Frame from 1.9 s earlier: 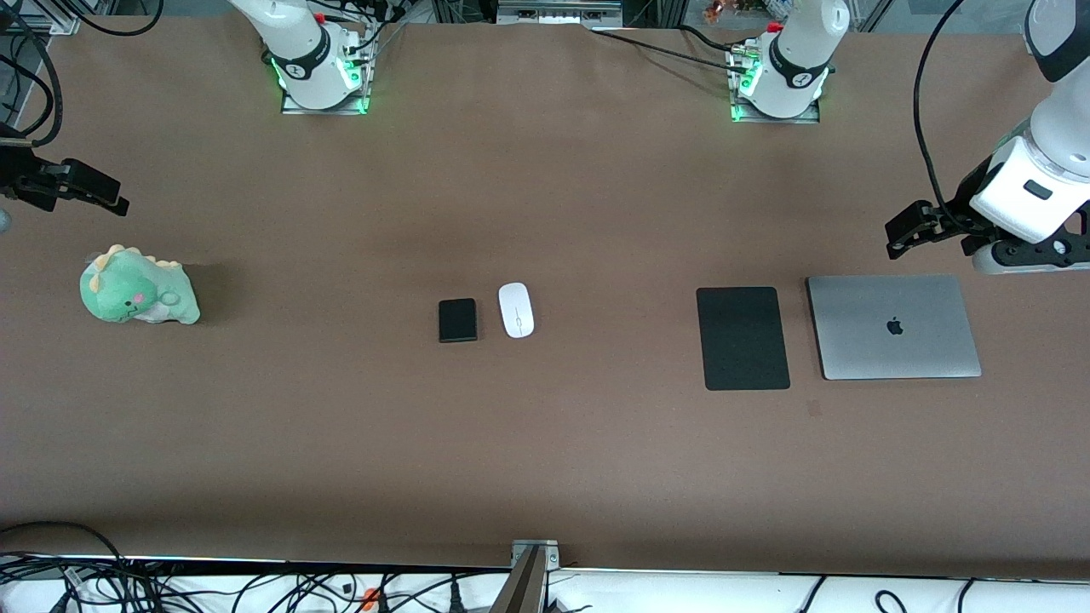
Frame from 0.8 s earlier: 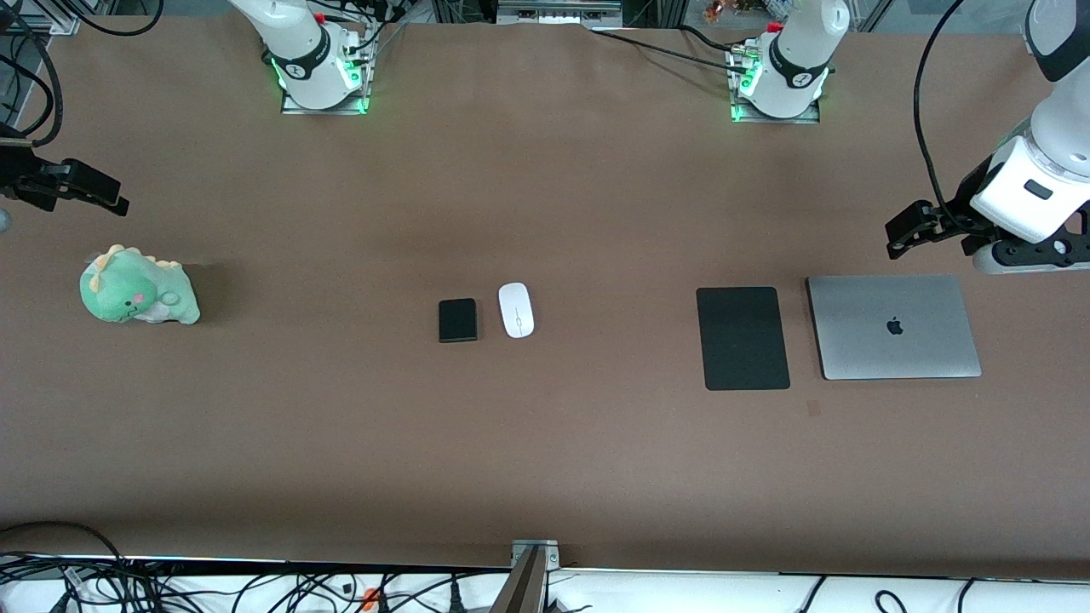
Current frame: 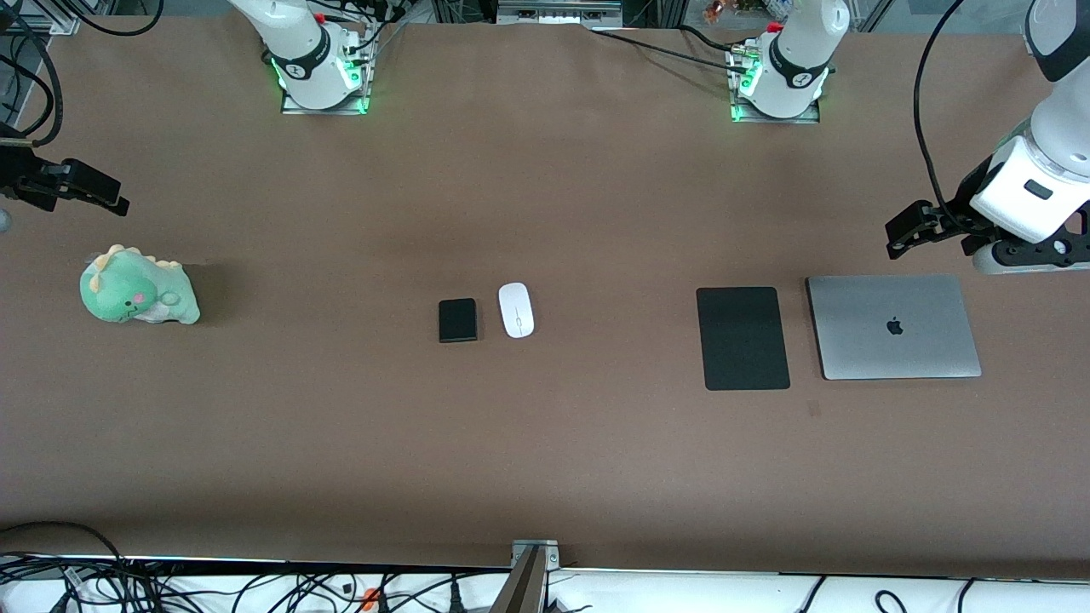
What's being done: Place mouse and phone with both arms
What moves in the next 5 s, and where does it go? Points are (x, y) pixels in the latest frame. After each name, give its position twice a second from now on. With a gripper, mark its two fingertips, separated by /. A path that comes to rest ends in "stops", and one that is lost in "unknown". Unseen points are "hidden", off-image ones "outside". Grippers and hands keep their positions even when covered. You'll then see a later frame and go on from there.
robot's left gripper: (892, 252)/(961, 248) (892, 252)/(961, 248) (892, 252)/(961, 248) (891, 252)/(961, 248) (890, 252)/(960, 248) (876, 250)/(946, 248) (836, 241)/(905, 245) (779, 252)/(839, 258) (729, 271)/(785, 273) (708, 283)/(763, 282) (700, 283)/(754, 281)
robot's right gripper: (57, 205)/(123, 209) (57, 205)/(123, 209) (57, 205)/(123, 209) (61, 205)/(126, 210) (91, 222)/(152, 226) (162, 250)/(215, 251) (243, 293)/(290, 297) (342, 311)/(389, 318) (416, 325)/(461, 325) (435, 327)/(479, 327) (436, 329)/(475, 327)

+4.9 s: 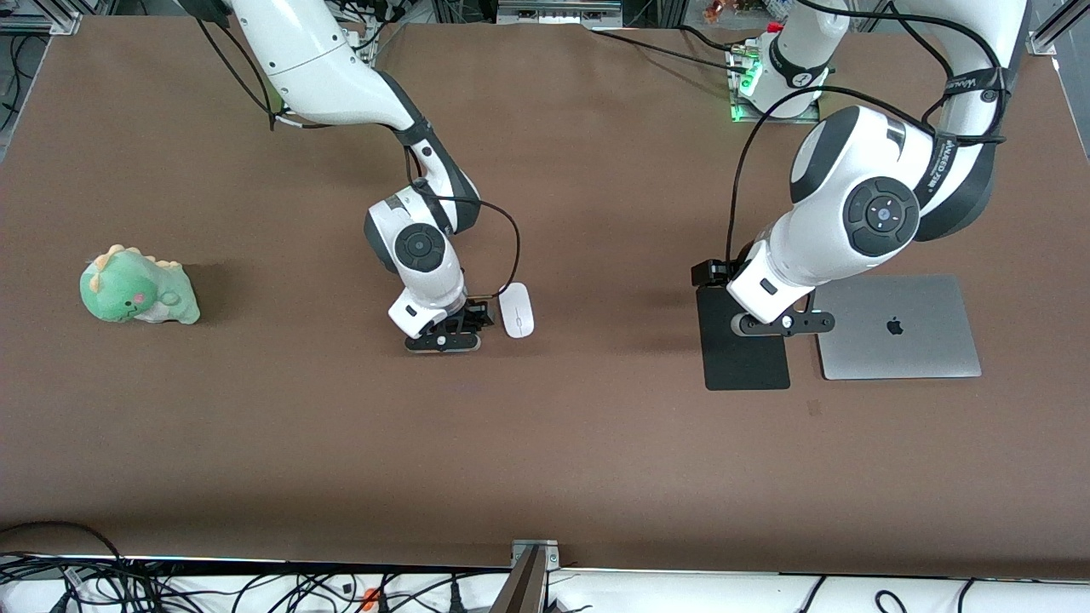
small black phone: (456, 320) (456, 320) (393, 340) (286, 335) (252, 320) stops
white computer mouse: (516, 310) (516, 310) (516, 310) (516, 310) (516, 310) (516, 310) (516, 310) (526, 327) (575, 352) (639, 359) (689, 351)
robot's left gripper: (701, 282)/(755, 281) (695, 283)/(749, 282) (640, 292)/(692, 289) (558, 296)/(605, 291) (513, 291)/(558, 287) (495, 305)/(538, 299) (493, 307)/(536, 302) (502, 311)/(529, 308) (564, 358)/(595, 357) (658, 355)/(689, 356) (731, 334)/(760, 334)
robot's right gripper: (433, 328)/(477, 327) (435, 327)/(471, 326) (374, 344)/(412, 339) (268, 341)/(307, 339) (230, 325)/(267, 325) (228, 320)/(266, 321) (222, 316)/(265, 318) (190, 303)/(237, 306) (140, 255)/(193, 258) (106, 218)/(164, 220) (83, 206)/(144, 208)

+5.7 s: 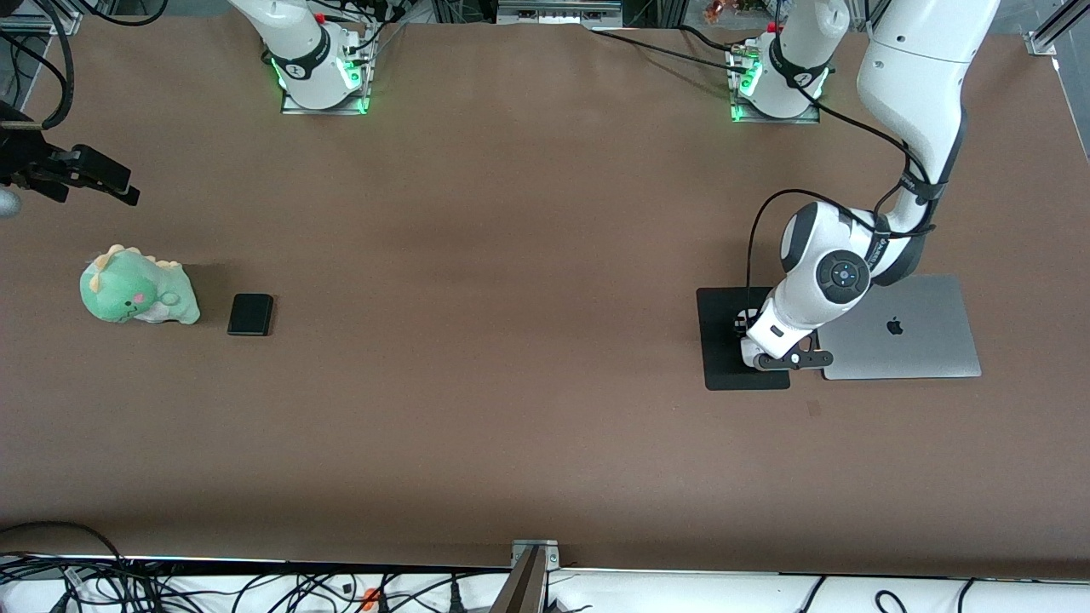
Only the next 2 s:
robot's left gripper: (739, 336)/(767, 335) (751, 345)/(792, 343) (796, 338)/(847, 333) (852, 261)/(914, 256) (879, 232)/(946, 225)

